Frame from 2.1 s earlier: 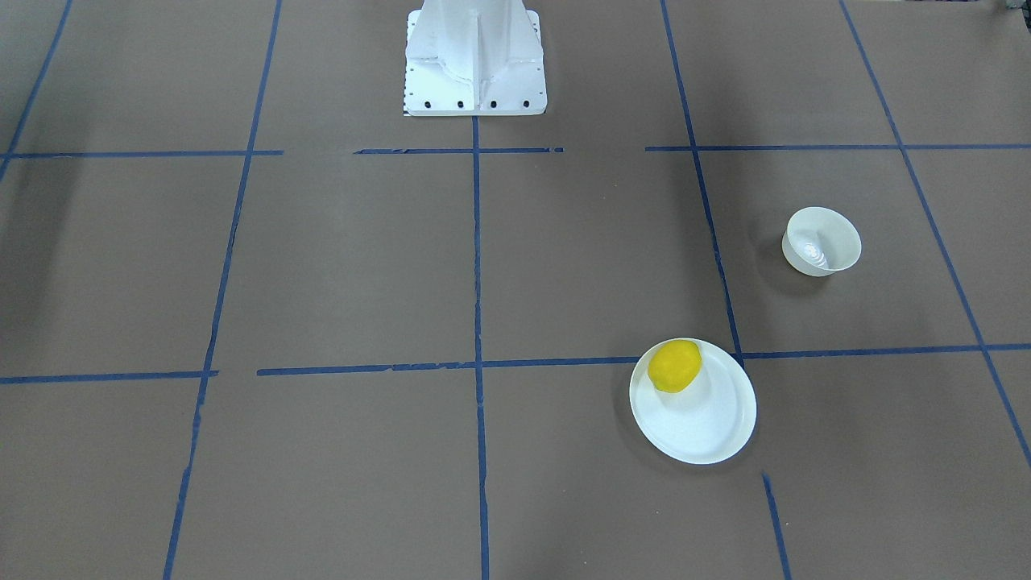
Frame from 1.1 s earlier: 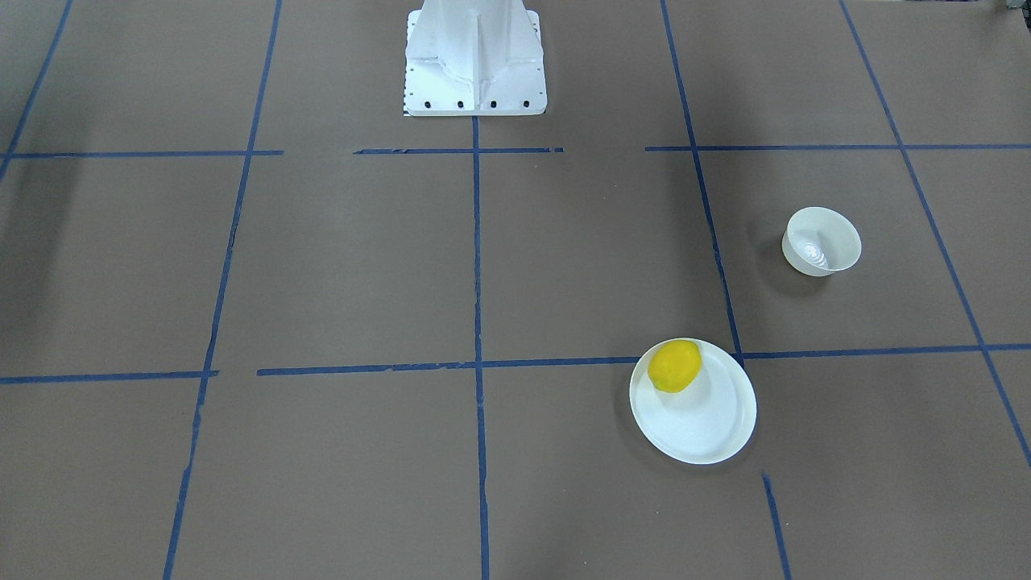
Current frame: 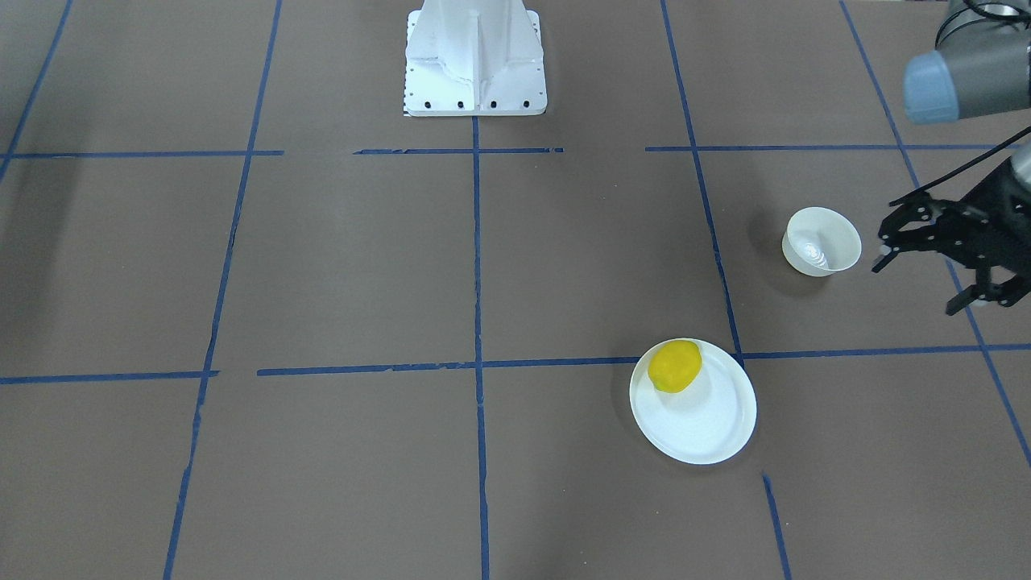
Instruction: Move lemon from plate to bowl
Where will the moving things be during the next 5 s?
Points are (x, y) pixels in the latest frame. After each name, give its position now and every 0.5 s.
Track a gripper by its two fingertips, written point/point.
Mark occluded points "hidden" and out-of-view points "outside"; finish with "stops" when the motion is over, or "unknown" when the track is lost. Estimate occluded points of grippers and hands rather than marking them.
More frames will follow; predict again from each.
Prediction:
yellow lemon: (675, 366) (675, 366) (676, 368) (676, 370) (677, 371) (677, 372) (677, 372) (719, 347) (762, 321) (792, 295) (806, 267)
robot's left gripper: (947, 309)/(878, 270) (813, 358)/(753, 318) (736, 380)/(682, 344) (706, 395)/(653, 362) (697, 394)/(645, 363) (694, 390)/(643, 359) (696, 389)/(650, 362) (726, 382)/(685, 365) (760, 350)/(717, 350) (814, 277)/(774, 277) (864, 245)/(826, 246)

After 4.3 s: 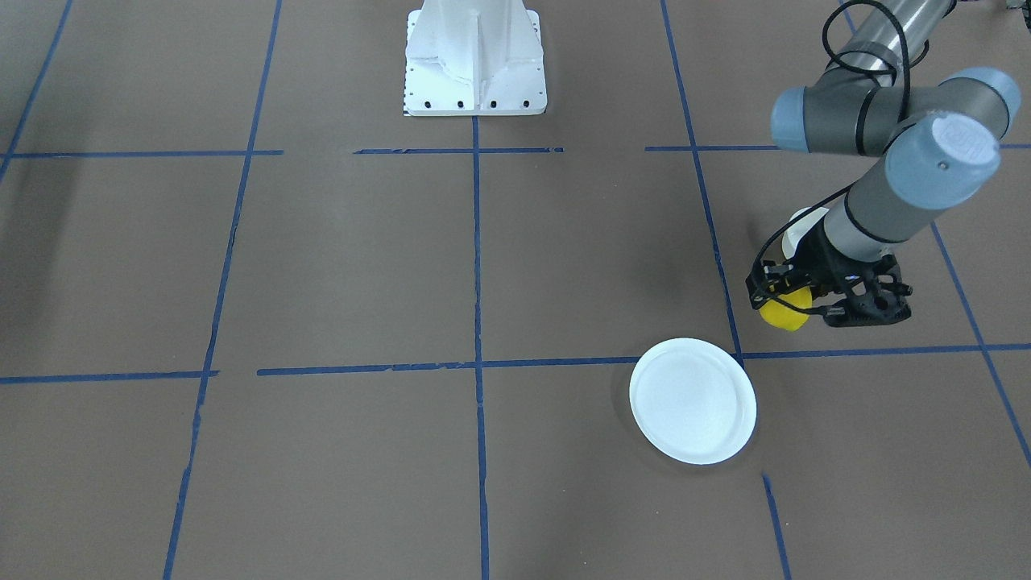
yellow lemon: (786, 306) (800, 279) (814, 252) (826, 229) (826, 232) (825, 234) (826, 238) (823, 239) stops
robot's left gripper: (791, 308)/(749, 309) (846, 254)/(808, 253) (854, 239)/(818, 240) (827, 232)/(792, 233) (823, 235)/(788, 235) (826, 238)/(790, 237) (835, 237)/(791, 237) (880, 237)/(828, 231) outside/(967, 225) outside outside

